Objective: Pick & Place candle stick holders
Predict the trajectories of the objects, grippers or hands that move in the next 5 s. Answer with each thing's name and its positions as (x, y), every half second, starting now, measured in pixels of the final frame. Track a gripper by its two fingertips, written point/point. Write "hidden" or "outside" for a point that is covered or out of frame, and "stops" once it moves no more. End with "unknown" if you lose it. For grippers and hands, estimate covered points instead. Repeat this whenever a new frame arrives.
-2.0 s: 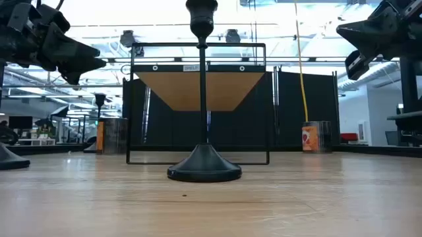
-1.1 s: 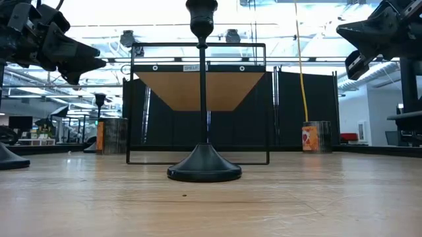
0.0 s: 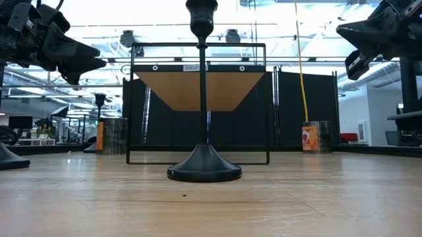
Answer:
robot's left gripper: (105, 64)/(99, 54) (105, 63)/(99, 54) (105, 63)/(99, 54) (107, 63)/(101, 56) (105, 16)/(100, 2) (121, 14)/(122, 4) (120, 38)/(129, 36) (100, 61)/(110, 60) (104, 55)/(114, 55) (103, 57)/(119, 55) (97, 70)/(121, 69)
robot's right gripper: (337, 38)/(337, 38) (337, 38)/(337, 38) (332, 41)/(332, 41) (332, 42)/(332, 42) (332, 42)/(332, 42) (332, 41)/(332, 42) (332, 32)/(332, 32) (334, 21)/(334, 21) stops

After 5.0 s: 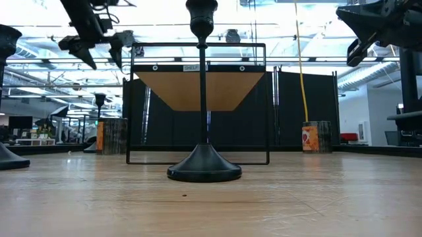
robot's left gripper: (97, 70)/(121, 69) (92, 86)/(117, 83) (90, 88)/(115, 86) (93, 100)/(118, 100) (94, 106)/(117, 109) (92, 104)/(116, 108) (98, 104)/(123, 105) (99, 103)/(125, 103) (91, 93)/(118, 92) (71, 90)/(101, 89) (69, 94)/(99, 95)

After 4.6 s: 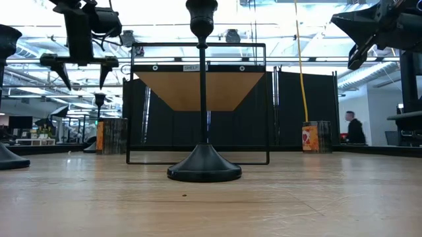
black candlestick holder: (99, 124) (100, 124) (102, 124) (101, 124) (98, 124) (94, 124) (92, 120) (98, 102) (138, 69) (173, 37) (195, 36)
robot's left gripper: (71, 90)/(101, 89) (70, 96)/(100, 97) (73, 103)/(103, 105) (76, 105)/(96, 106) (84, 105)/(91, 105) (87, 105)/(89, 105) (85, 100)/(86, 100) (87, 83)/(88, 83) (124, 46)/(124, 46) (152, 23)/(152, 22) (173, 24)/(173, 23)
robot's right gripper: (329, 27)/(329, 27) (329, 27)/(329, 27) (329, 27)/(329, 27) (329, 27)/(329, 27) (329, 27)/(329, 27) (329, 27)/(329, 27) (329, 27)/(329, 27) (331, 20)/(331, 20) (328, 25)/(328, 25) (328, 20)/(328, 20) outside

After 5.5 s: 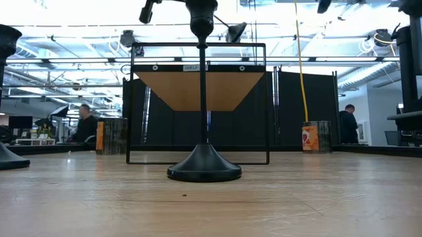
black candlestick holder: (219, 20) (227, 18) (231, 21) (240, 23) (247, 18) (257, 15) (262, 14) (264, 13) (263, 12) (260, 14) (256, 17)
robot's left gripper: (189, 1)/(190, 1) outside (203, 0)/outside (212, 2)/(212, 1) outside outside (228, 1)/(228, 0) (227, 5)/outside outside (230, 1)/outside (224, 4)/outside
robot's right gripper: outside outside outside (227, 2)/(233, 1) (229, 11)/(234, 10) (231, 16)/(234, 15) stops

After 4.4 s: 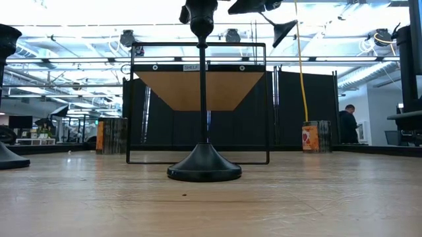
black candlestick holder: (260, 14) (257, 17) (253, 20) (248, 11) (238, 7) (226, 18) (221, 29) (223, 34) (224, 38) (221, 40) (221, 40)
robot's left gripper: outside (226, 6)/outside outside (190, 5)/outside (154, 26)/(163, 16) (126, 39)/(136, 32) (125, 35)/(129, 21) (119, 34)/(120, 18) stops
robot's right gripper: (232, 14)/(232, 14) (232, 14)/(232, 14) (234, 16)/(234, 16) outside outside outside (204, 7)/(204, 7) (208, 16)/(208, 16) (208, 20)/(208, 20) (208, 22)/(208, 23) (207, 20)/(209, 24)

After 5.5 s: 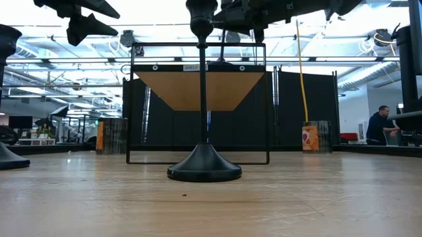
black candlestick holder: (223, 40) (225, 40) (228, 40) (230, 37) (230, 35) (229, 33) (228, 32) (226, 35) stops
robot's right gripper: (216, 21)/(218, 24) (219, 20)/(220, 23) (218, 16)/(219, 21) (219, 10)/(220, 15) (220, 6)/(222, 11) (221, 1)/(222, 7) (221, 2)/(222, 8) (221, 5)/(223, 11) (222, 8)/(223, 13) (224, 12)/(225, 17) (224, 12)/(227, 22)

